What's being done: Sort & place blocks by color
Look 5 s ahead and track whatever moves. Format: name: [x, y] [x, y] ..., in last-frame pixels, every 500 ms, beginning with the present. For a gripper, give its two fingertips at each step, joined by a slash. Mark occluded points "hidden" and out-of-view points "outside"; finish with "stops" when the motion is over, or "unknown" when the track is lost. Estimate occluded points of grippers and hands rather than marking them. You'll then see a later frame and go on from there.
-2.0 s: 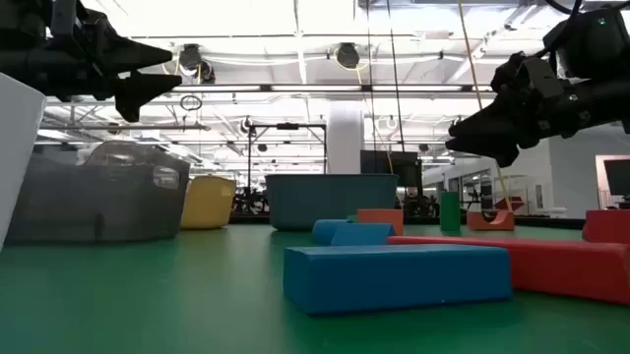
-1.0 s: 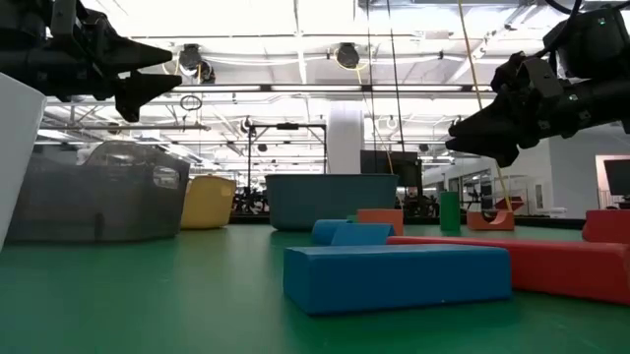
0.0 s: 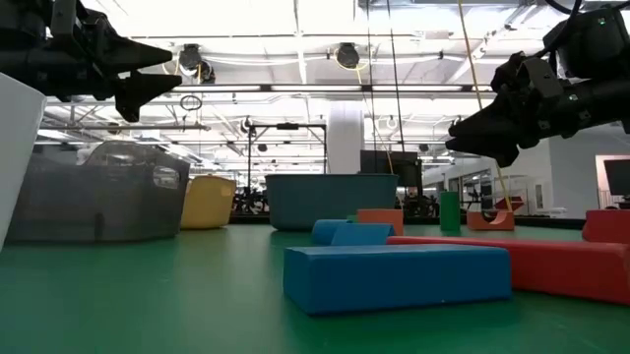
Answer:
green cylinder block: [450, 211] [450, 211] [450, 211] [450, 211] [450, 211] [450, 211] [450, 211] [450, 211] [450, 211] [451, 211] [424, 175]
robot's right gripper: [457, 144]/[454, 154] [457, 144]/[454, 154] [451, 116]/[448, 130] [448, 116]/[447, 132] [436, 99]/[437, 113] [427, 104]/[434, 115] [436, 146]/[453, 156] [438, 183]/[456, 185] [437, 191]/[457, 191] [441, 207]/[455, 204] [427, 193]/[434, 194]

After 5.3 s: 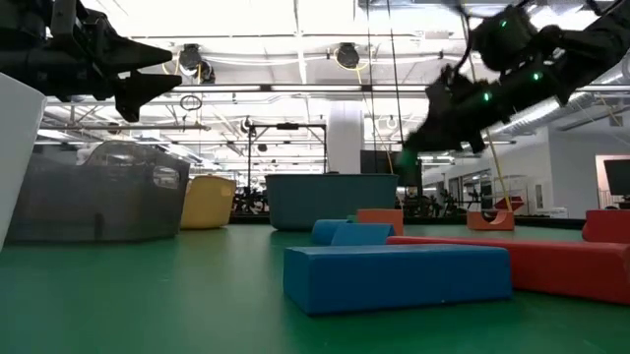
green cylinder block: [408, 153] [378, 133] [370, 145] hidden hidden hidden hidden hidden hidden hidden hidden
robot's left gripper: [183, 80]/[173, 57] [183, 80]/[173, 57] [183, 80]/[173, 57] [183, 75]/[172, 50] [177, 44]/[165, 12] [178, 53]/[170, 21] [179, 55]/[170, 22] [181, 62]/[173, 28] [184, 75]/[178, 42] [232, 58]/[233, 29] [283, 80]/[289, 55]
robot's right gripper: [403, 139]/[409, 143] [375, 121]/[378, 128] [366, 131]/[372, 140] [364, 123]/[370, 133] [366, 111]/[371, 120] [374, 109]/[378, 117] [375, 110]/[379, 117] [376, 117]/[380, 124] [376, 118]/[380, 122] [374, 102]/[378, 104] [381, 106]/[389, 109]

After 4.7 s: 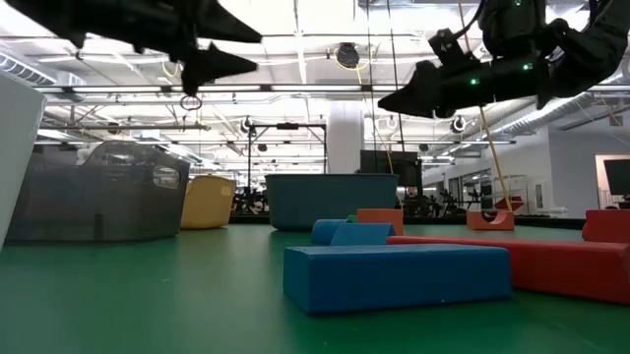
blue cylinder block: [331, 233] [331, 233] [331, 233] [331, 233] [331, 233] [331, 233] [330, 233] [328, 232] [326, 232] [329, 164] [271, 131]
robot's left gripper: [259, 66]/[263, 39] [291, 94]/[299, 66] [325, 103]/[339, 70] [324, 143]/[350, 121] [307, 169]/[340, 145] [306, 210]/[355, 180] [315, 225]/[362, 200] [316, 239]/[355, 229] [318, 238]/[333, 239] [318, 179]/[332, 177] [265, 127]/[277, 126]

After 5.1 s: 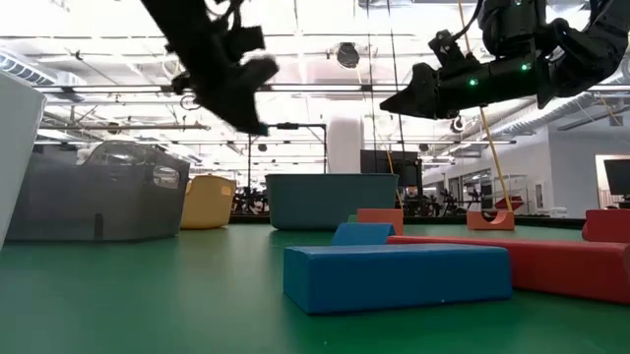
orange rectangular block: [380, 222] [380, 222] [380, 222] [380, 222] [380, 222] [380, 222] [380, 222] [380, 222] [381, 222] [385, 222] [397, 222]
robot's left gripper: [245, 131]/[256, 133] [182, 150]/[194, 155] [189, 185]/[203, 188] [189, 187]/[211, 190] [229, 133]/[247, 130] [286, 127]/[307, 113] [324, 149]/[346, 133] [365, 164]/[390, 160] [370, 188]/[397, 187] [365, 214]/[392, 218] [373, 223]/[382, 224]

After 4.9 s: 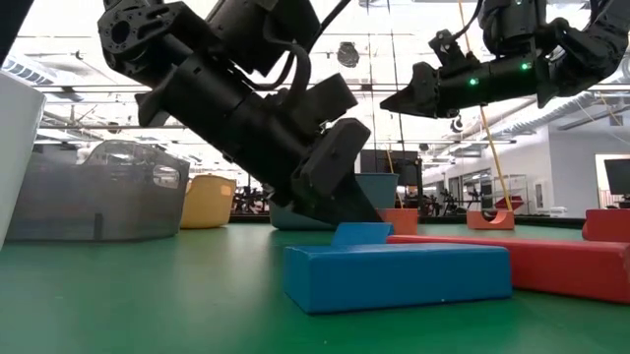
orange rectangular block: [396, 222] [407, 222] [411, 223] [412, 223] [409, 215] [397, 185] [330, 192] [236, 218] [223, 221] stops
robot's left gripper: [370, 225]/[381, 226] [374, 221]/[378, 222] [391, 183]/[420, 178] [403, 209]/[436, 210] [401, 224]/[416, 227] [407, 185]/[419, 185] [303, 113]/[315, 113] [194, 66]/[197, 64] [219, 108]/[233, 105] [235, 149]/[257, 141] [226, 192]/[248, 190]

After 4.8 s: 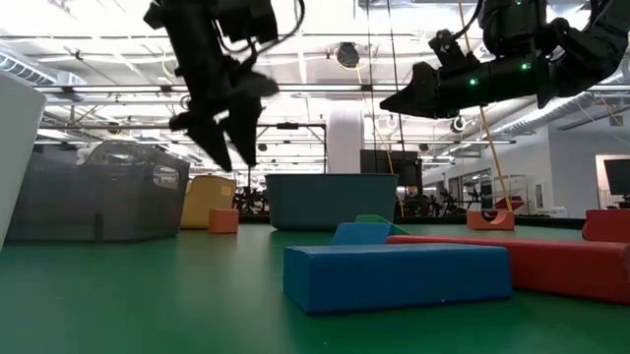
orange rectangular block: [223, 221] [223, 221] [223, 221] [228, 221] [255, 180] [217, 114] [160, 124] [103, 187] [77, 216] [74, 220] [74, 220]
robot's left gripper: [231, 172]/[253, 167] [219, 209]/[240, 210] [219, 216]/[237, 219] [227, 215]/[237, 216] [253, 187]/[263, 185] [230, 110]/[239, 101] [125, 98]/[132, 88] [92, 133]/[106, 127] [120, 124]/[139, 116] [231, 104]/[250, 88] [309, 163]/[339, 150]

